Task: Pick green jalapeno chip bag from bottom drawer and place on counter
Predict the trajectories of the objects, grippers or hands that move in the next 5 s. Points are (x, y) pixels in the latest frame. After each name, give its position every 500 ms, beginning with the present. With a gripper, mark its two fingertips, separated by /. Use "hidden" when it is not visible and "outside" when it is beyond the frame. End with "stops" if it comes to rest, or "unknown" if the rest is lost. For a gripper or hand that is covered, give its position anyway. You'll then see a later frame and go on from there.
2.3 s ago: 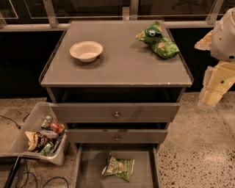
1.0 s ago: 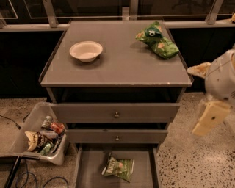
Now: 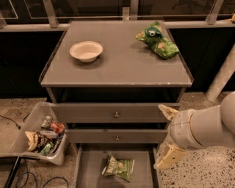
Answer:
robot gripper with yellow fingers: (159, 106)/(155, 167) (156, 109)/(152, 169) (154, 117)/(151, 172) (153, 129)/(149, 178) (151, 141)/(146, 184) (151, 141)/(145, 185) (146, 142)/(140, 185) (142, 143)/(136, 183) (139, 146)/(132, 184) (136, 148)/(130, 184) (134, 150)/(127, 185)

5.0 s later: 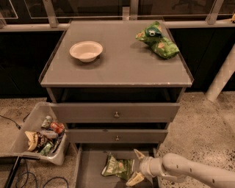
green Kettle jalapeno chip bag: (119, 167) (119, 167) (119, 167) (119, 167) (119, 167) (118, 167) (118, 168) (117, 169) (117, 169) (121, 167) (125, 165)
robot gripper with yellow fingers: (134, 150)/(127, 185) (129, 150)/(122, 184) (126, 152)/(119, 184) (125, 153)/(117, 184) (124, 153)/(115, 182) (123, 155)/(114, 181) (122, 158)/(115, 177) (120, 161)/(116, 174) (120, 162)/(116, 173) (123, 160)/(119, 171) (127, 159)/(123, 169)

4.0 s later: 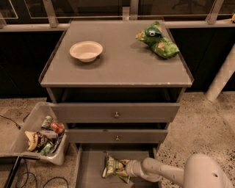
green Kettle jalapeno chip bag: (117, 169) (121, 167) (125, 165) (129, 162) (136, 155) (140, 150) (144, 146) (149, 141) (153, 135) (154, 123) (156, 113)
robot gripper with yellow fingers: (120, 162)/(116, 173) (123, 160)/(119, 171) (127, 159)/(123, 169) (132, 155)/(128, 166) (138, 149)/(135, 160) (143, 144)/(139, 155) (147, 139)/(143, 151) (152, 134)/(148, 147) (156, 128)/(153, 142) (157, 114)/(154, 130) (159, 104)/(156, 121)

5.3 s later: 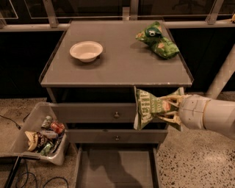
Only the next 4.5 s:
green Kettle jalapeno chip bag: (157, 108) (152, 92) (146, 76) (137, 65) (129, 55) (129, 55) (133, 55) (136, 55) stops
robot gripper with yellow fingers: (160, 98)/(158, 116) (154, 81)/(152, 100) (148, 64)/(146, 83) (140, 53)/(138, 72) (131, 42)/(129, 61) (133, 44)/(128, 60) (138, 45)/(131, 60) (141, 45)/(134, 60) (141, 45)/(133, 61) (140, 44)/(132, 63)

